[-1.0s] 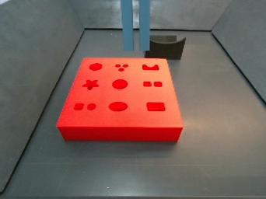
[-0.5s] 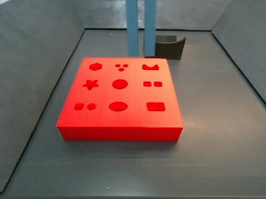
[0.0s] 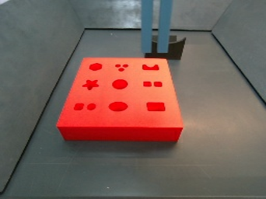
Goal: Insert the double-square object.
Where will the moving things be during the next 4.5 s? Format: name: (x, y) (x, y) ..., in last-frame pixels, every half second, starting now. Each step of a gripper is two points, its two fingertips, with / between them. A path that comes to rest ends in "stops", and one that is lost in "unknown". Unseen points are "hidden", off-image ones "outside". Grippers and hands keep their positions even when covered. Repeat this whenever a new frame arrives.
blue double-square peg: (156, 20) (168, 16) (186, 8) (187, 17) (174, 29) (164, 40) (157, 49) (158, 50) (159, 57) (157, 72)
gripper: outside outside outside outside (196, 3)/(174, 3) (170, 31)/(150, 30) (169, 36)/(149, 35) (170, 37)/(150, 36) (170, 44)/(151, 43) (167, 62)/(149, 61)

